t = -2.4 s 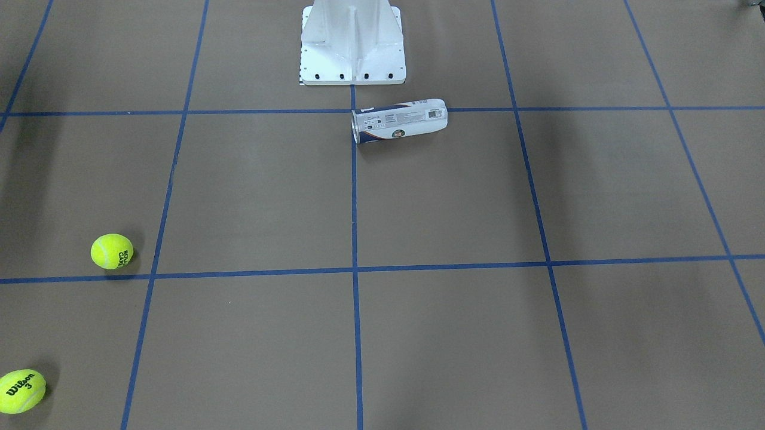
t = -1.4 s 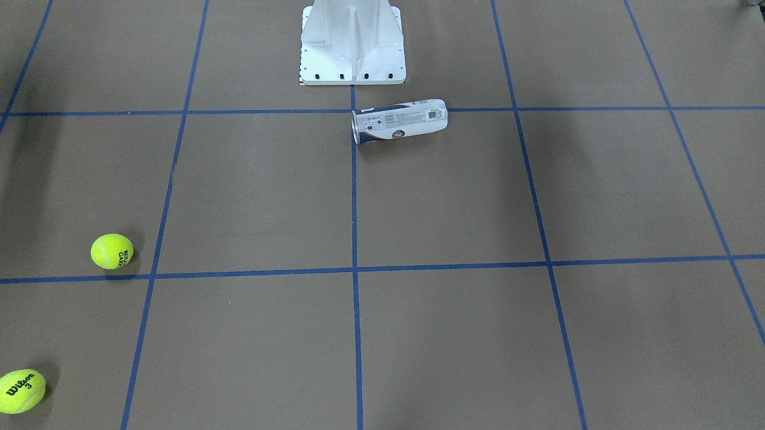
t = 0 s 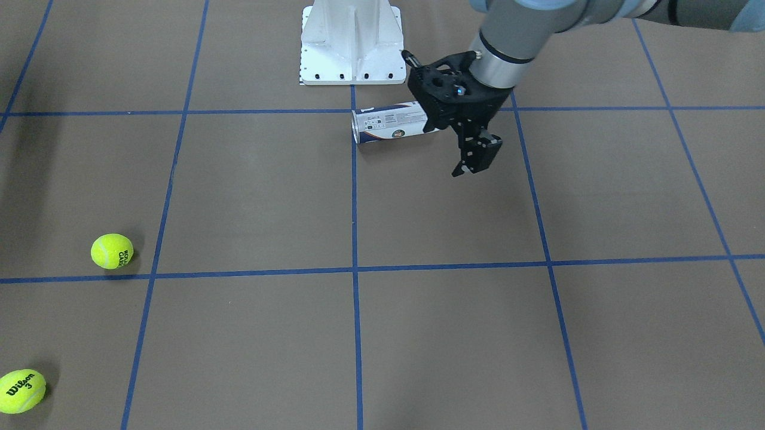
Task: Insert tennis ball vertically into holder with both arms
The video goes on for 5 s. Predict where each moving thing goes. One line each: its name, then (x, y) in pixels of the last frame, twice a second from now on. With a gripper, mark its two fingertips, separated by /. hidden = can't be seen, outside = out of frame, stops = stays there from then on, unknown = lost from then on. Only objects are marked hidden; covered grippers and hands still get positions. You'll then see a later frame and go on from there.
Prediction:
robot's left gripper: (459, 174)/(432, 134) (394, 146)/(376, 113) (375, 136)/(362, 105) (370, 137)/(358, 107) (364, 141)/(354, 112) (362, 140)/(352, 111) (361, 138)/(352, 109) (357, 144)/(348, 115) stops

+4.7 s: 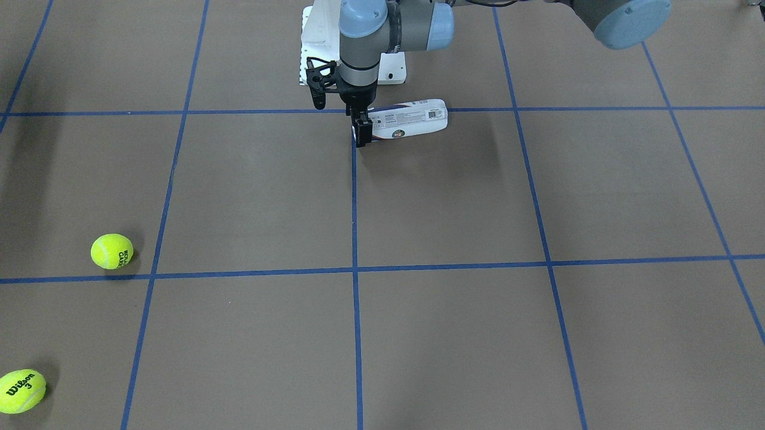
clear tennis ball can: (400, 121) (400, 121) (388, 118) (373, 115) (359, 112) (372, 149) (385, 185) (396, 216) (396, 215) (401, 214) (410, 212)
robot's left gripper: (360, 147)/(351, 118) (358, 144)/(350, 118) (347, 129)/(339, 104) (346, 108)/(328, 80) (337, 115)/(302, 86) (338, 166)/(297, 131) (390, 209)/(355, 175) (406, 220)/(373, 188) (408, 219)/(376, 187) (410, 218)/(378, 187) (426, 217)/(395, 186)

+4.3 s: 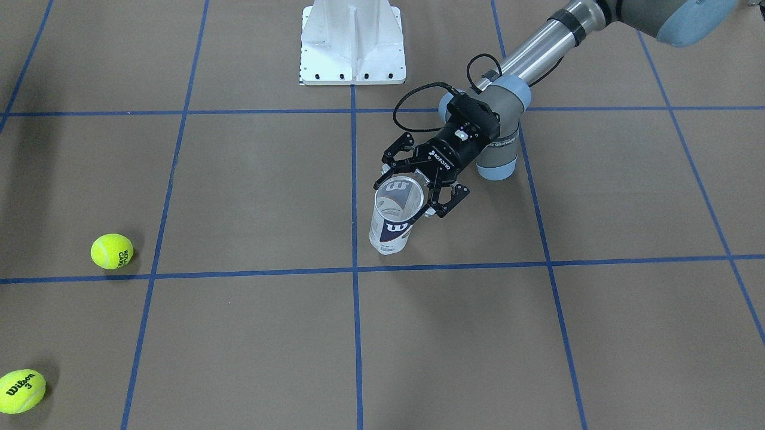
clear tennis ball can: (397, 215) (406, 213) (415, 211) stops
robot's left gripper: (409, 219)/(376, 188) (417, 217)/(385, 186) (432, 216)/(400, 186) (437, 215)/(400, 179) (434, 205)/(395, 165) (430, 188)/(391, 147) (483, 162)/(444, 124) (522, 163)/(488, 126) (524, 178)/(490, 143) (523, 180)/(489, 145) (520, 186)/(486, 152)
robot's right gripper: outside outside outside outside outside outside outside outside (25, 192)/outside (102, 225)/(53, 230) (125, 245)/(77, 251)

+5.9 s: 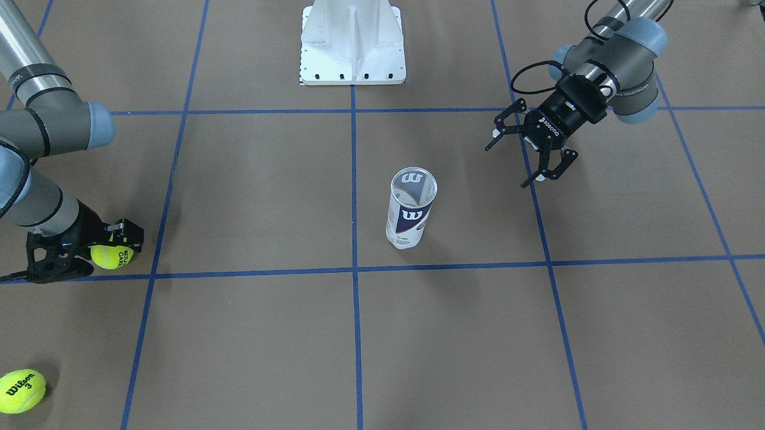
yellow tennis ball: (112, 251) (119, 255) (125, 259) (135, 259) (149, 254) (164, 249) (173, 247) (177, 246) (178, 247) (179, 247) (208, 237)
robot's left gripper: (520, 186)/(487, 153) (520, 187)/(486, 153) (511, 193)/(478, 159) (477, 209)/(445, 176) (457, 210)/(426, 178) (444, 213)/(413, 184) (436, 219)/(405, 190) (430, 224)/(399, 195) (426, 227)/(394, 198) (425, 230)/(392, 201) (424, 233)/(390, 205)
robot's right gripper: (139, 249)/(93, 256) (135, 252)/(101, 258) (139, 259)/(104, 266) (160, 259)/(124, 265) (171, 255)/(136, 261) (184, 250)/(149, 256) (195, 246)/(160, 253) (198, 246)/(163, 253) (198, 247)/(163, 253) (199, 247)/(163, 254) (214, 243)/(178, 250)

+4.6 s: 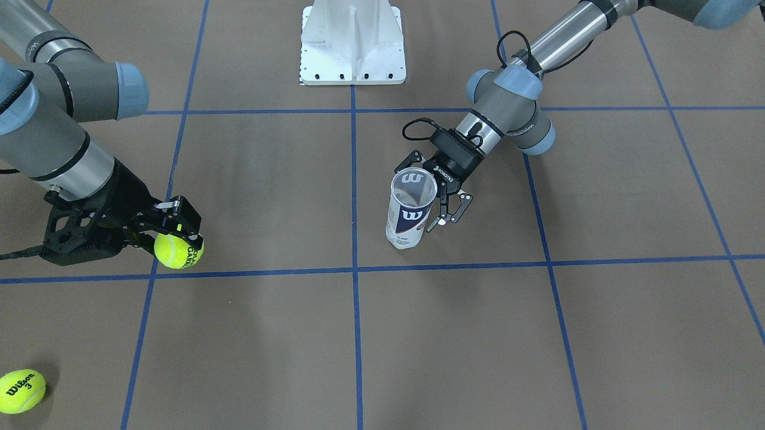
yellow tennis ball: (179, 247) (213, 235) (246, 223) (301, 198) (356, 173) (384, 170) (402, 176) (419, 182) (421, 181) (418, 182) (415, 185)
robot's right gripper: (199, 247)/(164, 253) (220, 242)/(184, 248) (281, 217)/(246, 224) (336, 187)/(301, 196) (382, 164)/(345, 174) (409, 171)/(371, 181) (436, 183)/(397, 192) (443, 184)/(405, 192) (444, 180)/(406, 189) (439, 182)/(402, 190) (439, 181)/(400, 189)

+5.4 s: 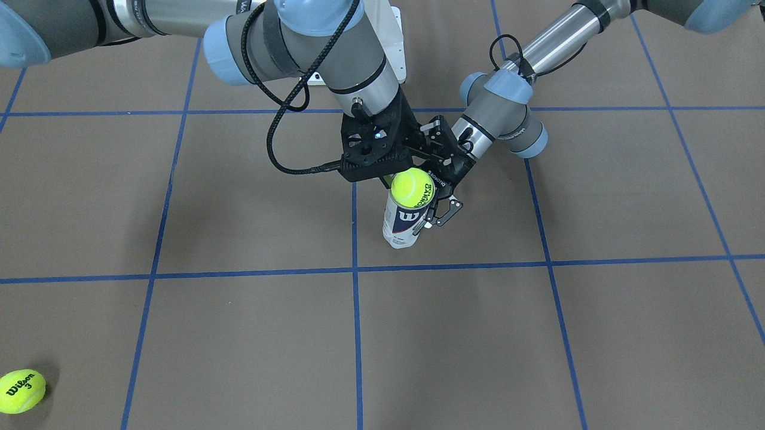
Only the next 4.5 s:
yellow tennis ball: (412, 188) (413, 188) (413, 189) (412, 195) (409, 206) stops
robot's right gripper: (445, 176)/(393, 187) (448, 173)/(396, 183) (429, 181)/(420, 183) (415, 189)/(415, 189) (413, 191)/(413, 191) (360, 230)/(335, 233) (135, 308)/(75, 321) outside (9, 357)/outside (25, 361)/outside

